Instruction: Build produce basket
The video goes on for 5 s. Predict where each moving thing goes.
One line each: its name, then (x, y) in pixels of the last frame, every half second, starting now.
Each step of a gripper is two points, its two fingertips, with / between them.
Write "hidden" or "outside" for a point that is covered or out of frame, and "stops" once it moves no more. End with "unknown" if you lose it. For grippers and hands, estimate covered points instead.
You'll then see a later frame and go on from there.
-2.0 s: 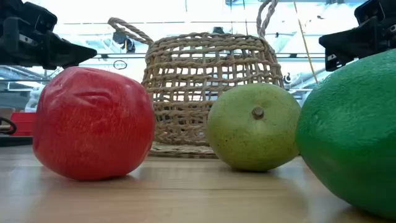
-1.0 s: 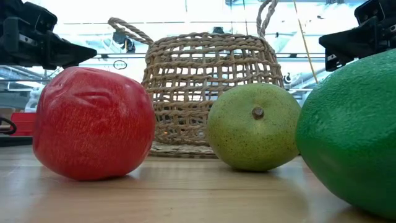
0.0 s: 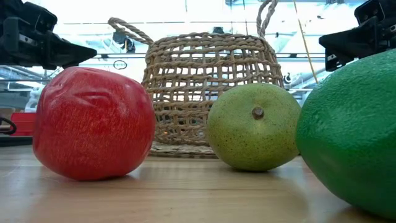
right gripper: (319, 40)/(321, 43) (319, 40)/(321, 43) (319, 40)/(321, 43) (319, 40)/(321, 43) (319, 30)/(321, 33) (318, 19)/(320, 22) (313, 5)/(314, 8) outside outside outside outside

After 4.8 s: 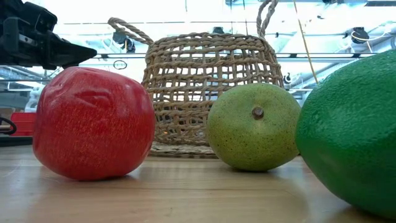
right gripper: outside (295, 0)/(298, 1) outside (297, 0)/(299, 1) (301, 6)/(303, 7) (307, 5)/(309, 7) (322, 32)/(324, 34) (334, 50)/(331, 47) (355, 42)/(327, 59) (353, 72)/(307, 84) (358, 81)/(310, 90)

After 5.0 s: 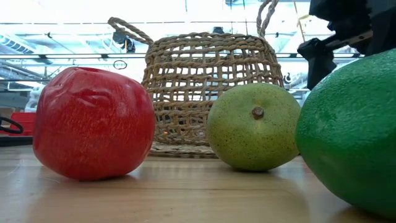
right gripper: (358, 81)/(310, 90) (374, 93)/(330, 99) (368, 106)/(329, 108) (363, 110)/(328, 111) (359, 112)/(327, 113) (356, 121)/(326, 120) (355, 129)/(327, 128) (354, 133)/(327, 131) (349, 131)/(323, 129) (345, 130)/(320, 128) (344, 131)/(319, 129)

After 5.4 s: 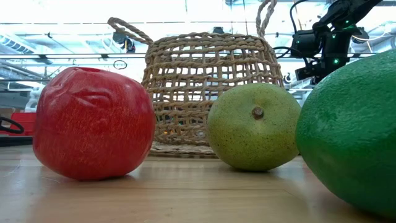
small red round fruit: hidden hidden hidden hidden (314, 104) (328, 69) (343, 24) hidden hidden hidden (218, 0)
right gripper: (344, 131)/(319, 129) (342, 132)/(319, 130) (336, 132)/(319, 130) (328, 124)/(318, 122) (320, 104)/(314, 103) (331, 61)/(326, 65) outside outside outside outside outside

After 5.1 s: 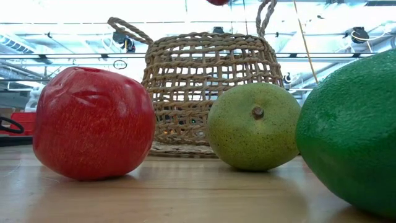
small red round fruit: (218, 0) hidden hidden hidden hidden hidden hidden hidden hidden hidden (199, 68)

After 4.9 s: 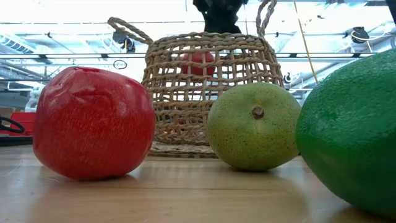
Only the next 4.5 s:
small red round fruit: (198, 65) (201, 81) (204, 97) hidden hidden hidden hidden hidden hidden hidden
left gripper: outside outside outside outside outside outside outside (93, 56)/(95, 54) (100, 89)/(104, 87) (106, 115)/(111, 114)
right gripper: (210, 64)/(203, 63) (211, 79)/(204, 77) (212, 94)/(205, 92) (215, 81)/(204, 79) outside outside outside outside outside outside

